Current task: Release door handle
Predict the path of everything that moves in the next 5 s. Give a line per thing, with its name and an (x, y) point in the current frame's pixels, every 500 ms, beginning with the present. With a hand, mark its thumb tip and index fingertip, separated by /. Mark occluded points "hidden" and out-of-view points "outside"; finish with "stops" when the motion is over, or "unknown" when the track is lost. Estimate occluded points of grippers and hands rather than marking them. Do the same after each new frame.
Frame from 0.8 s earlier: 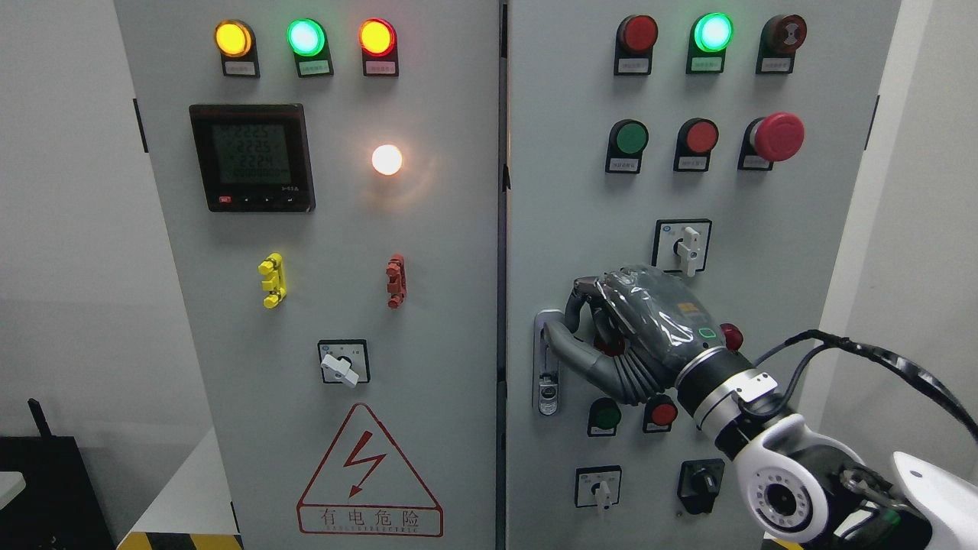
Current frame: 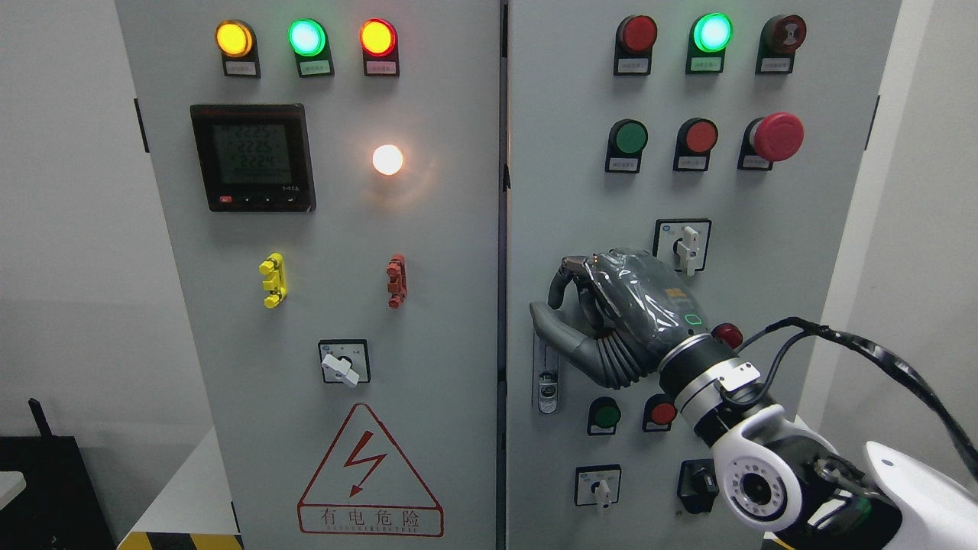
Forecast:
grey cabinet door with buttons and handle: (682, 272) (682, 272) (684, 272) (687, 272) (691, 273) (698, 273) (709, 275) (724, 275) (738, 275) (752, 275) (753, 275)
right robot hand: (536, 306)/(553, 304) (526, 292)/(543, 289) (522, 277)/(539, 270) (520, 276)/(537, 263) (529, 269)/(548, 254) (539, 265)/(560, 250) (565, 267)/(590, 250) (607, 260)/(633, 245) (681, 240)/(708, 224) (762, 216)/(790, 199) (925, 203)/(952, 200)

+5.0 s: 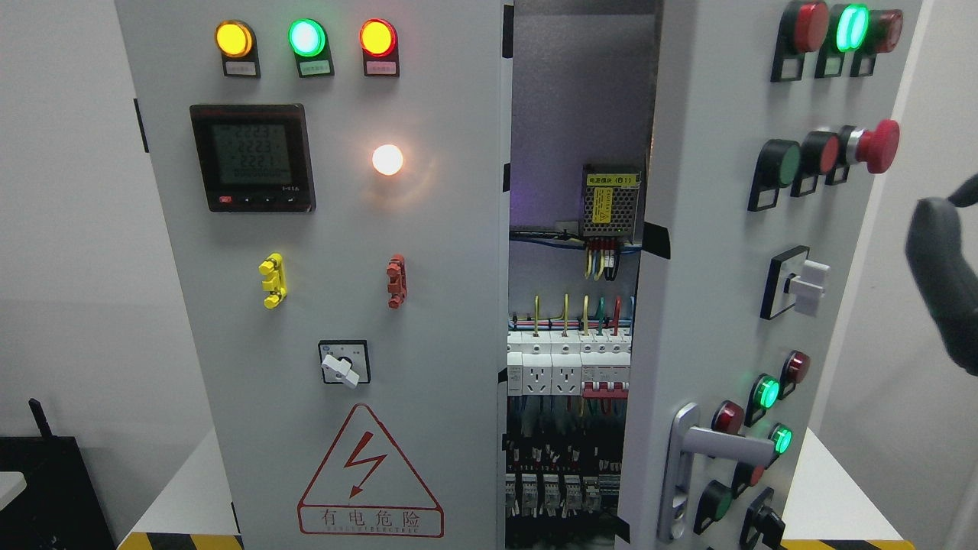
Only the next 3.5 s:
robot's right hand: (974, 227) outside outside outside outside outside outside outside

